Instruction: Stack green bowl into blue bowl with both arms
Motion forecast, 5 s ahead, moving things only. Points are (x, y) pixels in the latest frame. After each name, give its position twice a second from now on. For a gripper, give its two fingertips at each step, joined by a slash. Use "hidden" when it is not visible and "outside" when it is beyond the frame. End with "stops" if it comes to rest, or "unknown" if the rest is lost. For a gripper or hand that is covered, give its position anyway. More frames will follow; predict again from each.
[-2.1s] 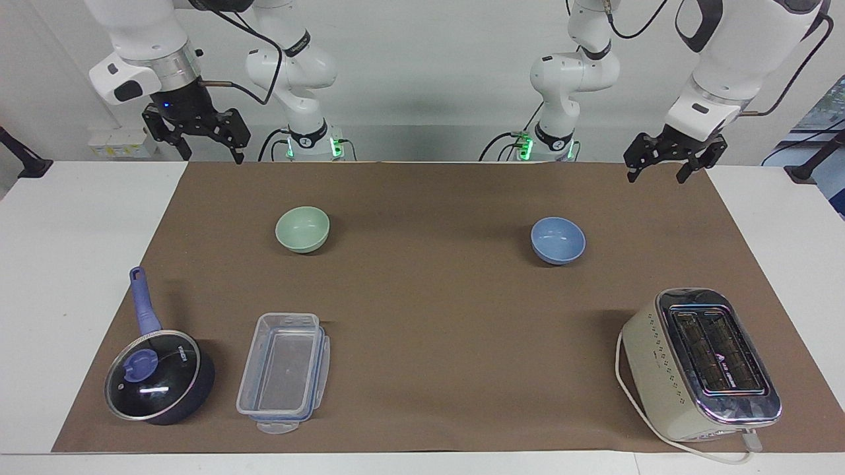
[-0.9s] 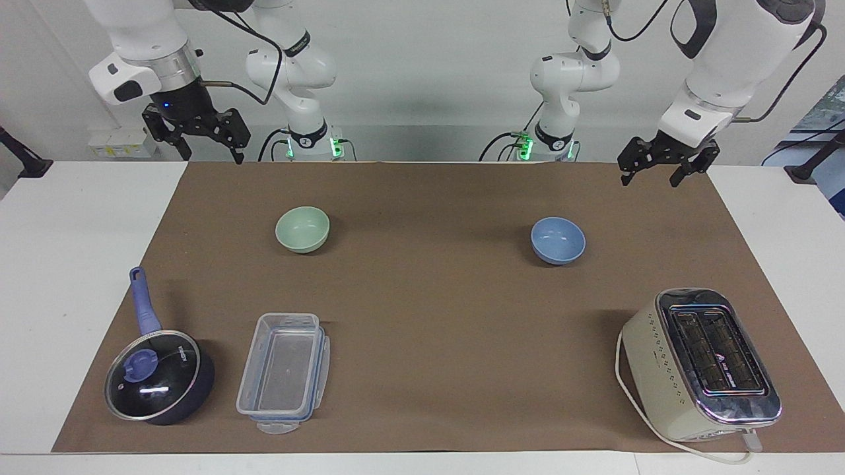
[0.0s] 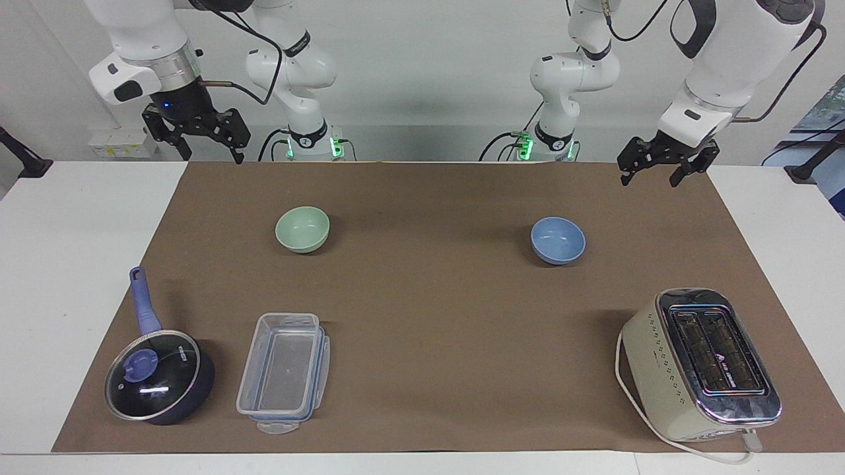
blue bowl: (558, 240) (558, 240) (558, 240) (558, 240) (558, 240) (558, 240) (558, 240) (558, 241) (556, 243) (545, 226) (494, 211)
robot's left gripper: (628, 182)/(673, 182) (628, 182)/(673, 182) (627, 185)/(671, 185) (622, 194)/(665, 194) (607, 210)/(648, 212) (592, 220)/(629, 226) (576, 236)/(611, 241) (560, 252)/(583, 256) (575, 251)/(578, 251) (577, 233)/(579, 234) (512, 226)/(514, 226)

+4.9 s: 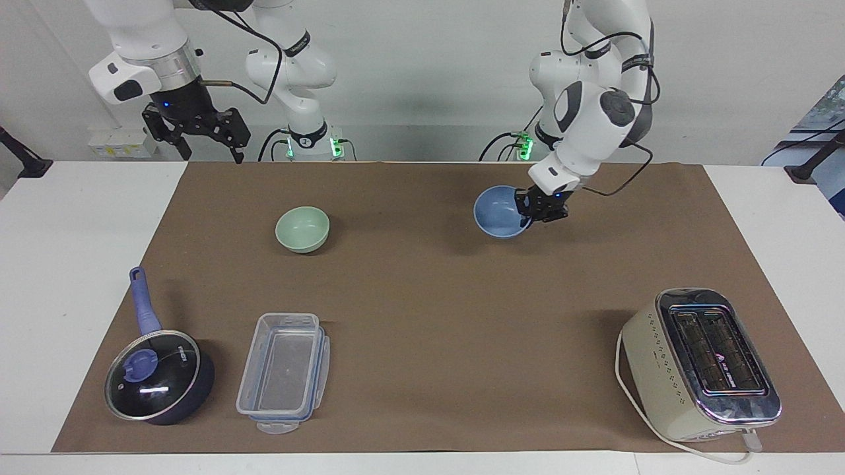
blue bowl: (502, 211) (464, 211) (445, 218) stops
robot's left gripper: (528, 226)/(530, 226) (467, 222)/(469, 223) (457, 231)/(476, 236) (520, 240)/(555, 246) (613, 223)/(652, 226) (648, 189)/(693, 188) stops
robot's right gripper: (189, 156)/(238, 160) (189, 156)/(238, 160) (189, 156)/(238, 160) (189, 156)/(238, 160) (190, 156)/(238, 160) (193, 161)/(241, 164) (211, 172)/(255, 175) (235, 198)/(274, 200) (255, 215)/(290, 217) (264, 228)/(297, 230) (275, 231)/(291, 232)

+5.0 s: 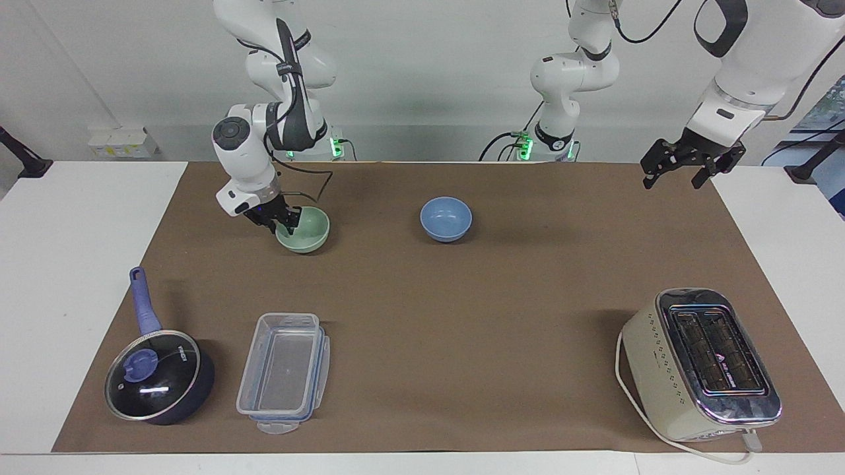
green bowl: (302, 230) (306, 230) (363, 207) (424, 198) (445, 205) (446, 211) stops
robot's right gripper: (274, 231)/(292, 232) (282, 227)/(284, 227) (319, 207)/(321, 207) (398, 197)/(399, 197) (419, 213)/(421, 213) (419, 215)/(421, 215) (420, 213)/(423, 213) (418, 212)/(428, 212) (391, 199)/(425, 199) (300, 182)/(340, 185) (227, 168)/(273, 173)

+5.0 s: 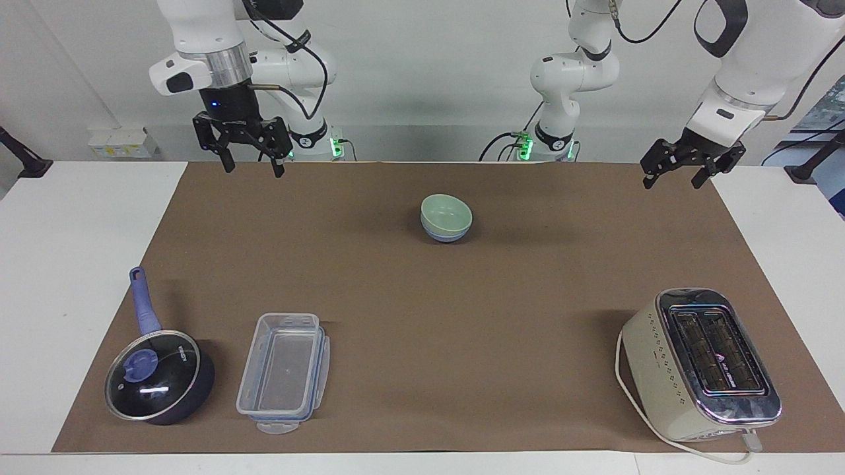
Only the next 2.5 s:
robot's right gripper: (223, 166)/(269, 171) (200, 159)/(250, 165) (203, 155)/(252, 161) (206, 152)/(254, 158) stops

